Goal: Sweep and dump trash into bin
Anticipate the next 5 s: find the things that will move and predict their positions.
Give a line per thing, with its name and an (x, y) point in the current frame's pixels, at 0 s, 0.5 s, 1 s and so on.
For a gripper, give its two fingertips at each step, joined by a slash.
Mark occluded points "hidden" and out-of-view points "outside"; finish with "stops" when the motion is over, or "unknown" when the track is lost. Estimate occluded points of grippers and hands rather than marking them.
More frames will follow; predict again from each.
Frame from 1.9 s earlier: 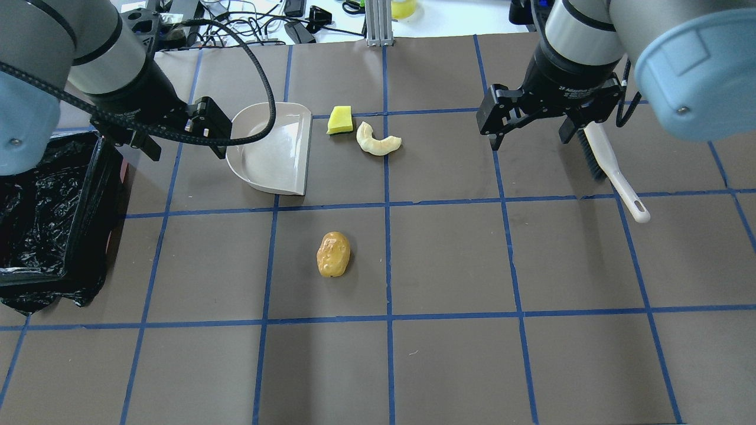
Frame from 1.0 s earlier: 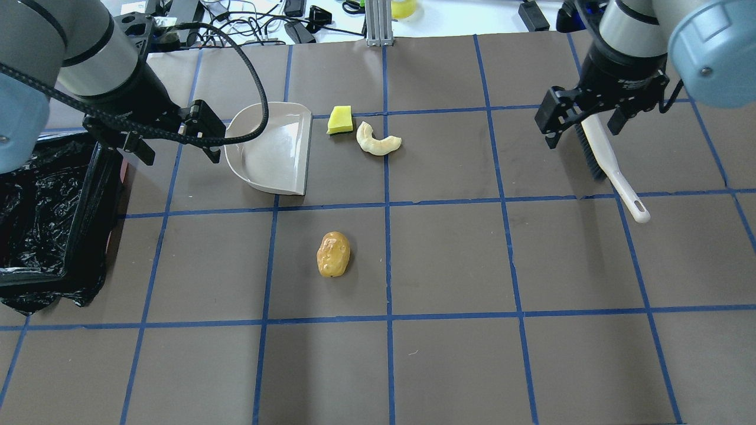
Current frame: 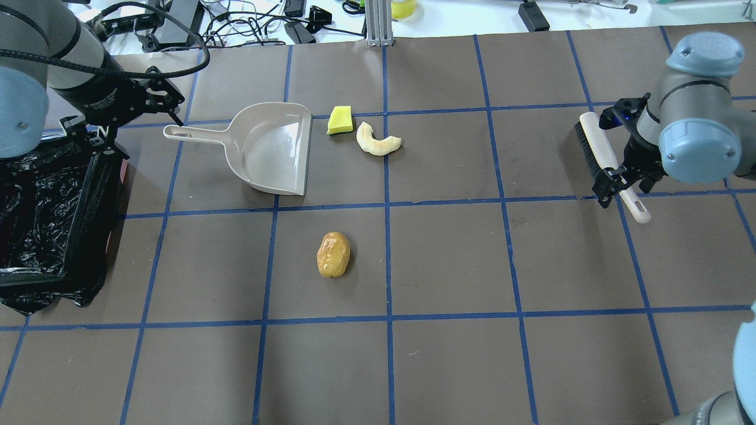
white hand brush with black bristles: (608, 163) (608, 163) (607, 163) (605, 158) (600, 156) (598, 160) (598, 167) (599, 175) (601, 163) (560, 142) (487, 142)
robot's left gripper: (131, 156)/(179, 126) (159, 179)/(185, 140) (173, 166)/(187, 127) (181, 154)/(193, 116) (188, 149)/(198, 113) (194, 154)/(203, 119) (195, 152)/(203, 119) (199, 143)/(202, 130) (183, 137)/(186, 125) (188, 136)/(190, 123) (195, 140)/(197, 127)
robot's right gripper: (603, 203)/(642, 190) (610, 214)/(645, 203) (621, 212)/(637, 207) (630, 201)/(634, 201) (622, 199)/(626, 198) (616, 207)/(627, 205) (611, 210)/(632, 206) (612, 210)/(629, 207) (617, 201)/(629, 199) (571, 175)/(584, 173) (486, 176)/(499, 174)

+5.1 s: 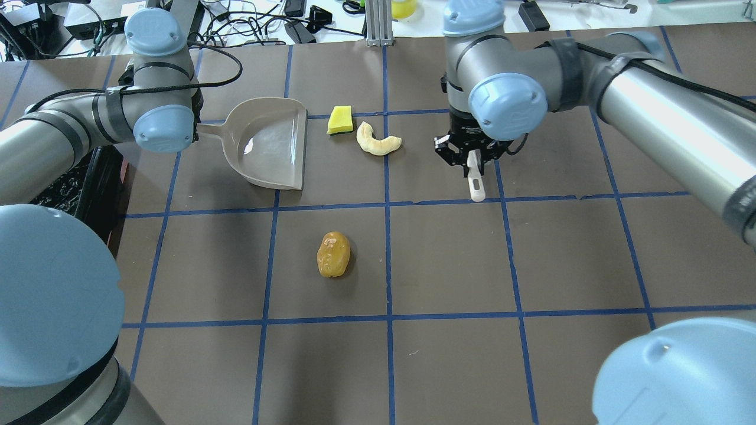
beige dustpan: (254, 142) (253, 142) (253, 142) (253, 142) (253, 142) (253, 142) (252, 142) (251, 147) (250, 170) (252, 195) (254, 219)
white hand brush with black bristles: (469, 143) (415, 139) (382, 141) (351, 147) (318, 156) (302, 167) (310, 159) (355, 147) (405, 202) (396, 266) (384, 327)
yellow sponge piece: (340, 120) (340, 120) (334, 116) (315, 113) (289, 113) hidden (275, 118) (276, 124) (278, 146) (279, 169) (280, 191)
pale curved bread piece: (377, 142) (373, 142) (352, 141) (324, 142) (296, 144) (276, 150) (271, 152) (269, 158) (269, 181) (272, 206) (274, 229)
robot's left gripper: (194, 140)/(196, 128) (193, 139)/(195, 127) (193, 139)/(195, 126) (192, 139)/(194, 127) (192, 139)/(194, 127) (192, 139)/(194, 126) (191, 138)/(193, 125) (188, 141)/(191, 128) (186, 164)/(189, 151) (185, 196)/(188, 183) (187, 218)/(190, 204)
robot's right gripper: (468, 174)/(481, 173) (411, 171)/(422, 169) (388, 177)/(399, 175) (350, 176)/(361, 174) (321, 188)/(332, 186) (297, 205)/(309, 203) (306, 196)/(319, 195) (354, 182)/(368, 181) (403, 238)/(418, 238) (408, 308)/(424, 310) (376, 352)/(391, 355)

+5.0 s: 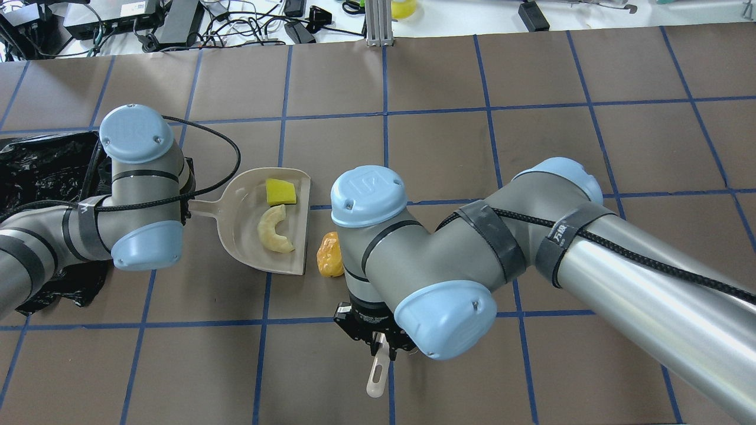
beige dustpan: (254, 218) (254, 225) (254, 231) (254, 233) (254, 233) (254, 233) (258, 229) (263, 210) (222, 179) (151, 153) (70, 166)
white hand brush with black bristles: (385, 327) (359, 320) (334, 313) (307, 296) (285, 275) (295, 258) (346, 221) (431, 167) (516, 139) (588, 129) (615, 143)
yellow sponge piece: (280, 191) hidden hidden hidden hidden hidden hidden (289, 182) (252, 151) (185, 124) (108, 136)
pale curved bread piece: (274, 229) (274, 236) (274, 242) hidden hidden hidden (251, 242) (254, 226) (213, 198) (142, 176) (65, 190)
golden potato-like lump: (334, 254) hidden hidden hidden hidden hidden (277, 233) (281, 214) (240, 183) (166, 158) (83, 171)
robot's left gripper: (187, 217)/(190, 203) (189, 231)/(192, 217) (190, 234)/(193, 219) (190, 234)/(193, 219) (190, 231)/(193, 217) (190, 231)/(193, 216) (191, 229)/(194, 215) (198, 214)/(201, 200) (154, 170)/(159, 155) (81, 155)/(86, 139) outside
robot's right gripper: (378, 351)/(392, 355) (349, 360)/(363, 365) (324, 343)/(337, 347) (292, 316)/(305, 319) (269, 296)/(282, 299) (283, 287)/(297, 289) (334, 256)/(348, 257) (427, 203)/(441, 203) (521, 165)/(535, 164) (599, 159)/(613, 158) (626, 175)/(639, 174)

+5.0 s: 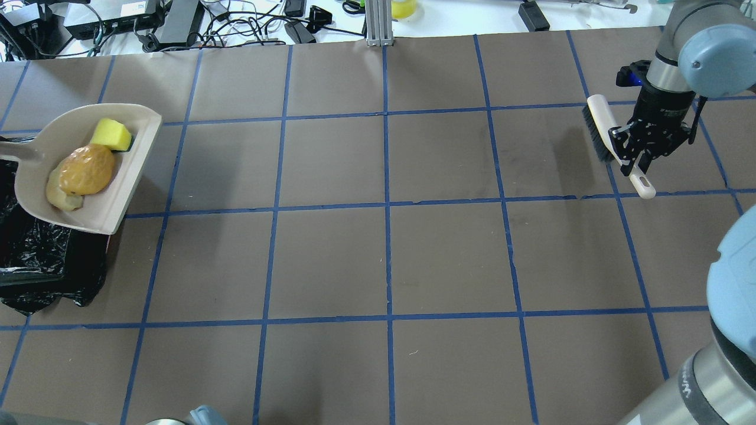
beige dustpan: (73, 164) (9, 197) (0, 57) (0, 181) (0, 174) (0, 172) (0, 166) (0, 148) (0, 136) (0, 141) (28, 153)
white hand brush with black bristles: (615, 143) (615, 154) (615, 157) (613, 160) (610, 163) stops
yellow sponge piece: (111, 135) (35, 169) (5, 179) (4, 173) (19, 161) (36, 184) (44, 196) stops
pale curved bread piece: (65, 190) hidden hidden hidden hidden hidden (55, 253) stops
golden potato-like lump: (86, 170) (11, 202) hidden hidden (70, 216) (67, 207) stops
robot's left gripper: outside/(3, 147) outside outside outside outside outside outside outside outside outside outside
robot's right gripper: (625, 174)/(639, 173) (627, 185)/(640, 184) (625, 189)/(638, 188) (622, 193)/(635, 193) (620, 197)/(632, 196) (612, 196)/(638, 194) (608, 191)/(645, 189) (622, 164)/(670, 161) (621, 136)/(681, 130) (545, 114)/(612, 111) (510, 102)/(577, 101)

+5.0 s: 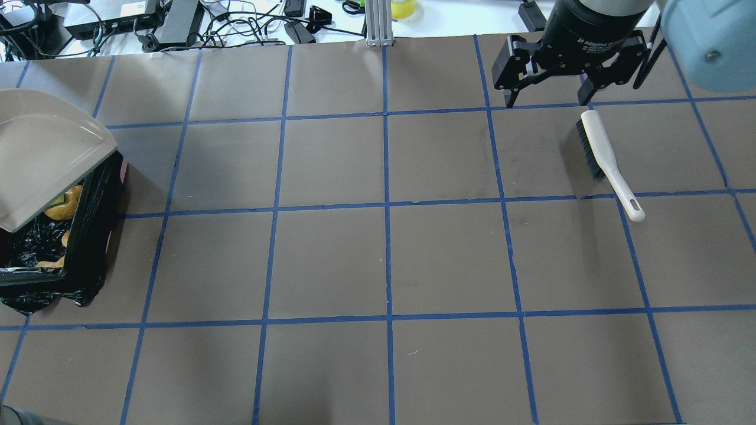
beige dustpan: (24, 153) (105, 151) (161, 138) (200, 129) (223, 132) (241, 136) (249, 139) (256, 141) stops
robot's left gripper: outside (29, 125)/(39, 111) (87, 133)/(93, 119) (133, 125)/(138, 112) (161, 129)/(165, 116) (180, 133)/(184, 121) (194, 136)/(197, 124) stops

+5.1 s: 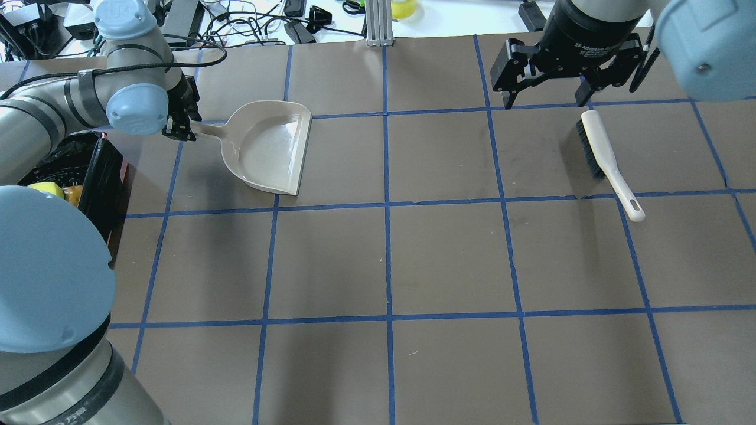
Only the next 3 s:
robot's left gripper: (193, 140)/(197, 124) (188, 134)/(195, 109) (167, 105)/(184, 76) (158, 105)/(195, 73) (167, 112)/(216, 91) (142, 123)/(198, 113) (133, 129)/(194, 124)

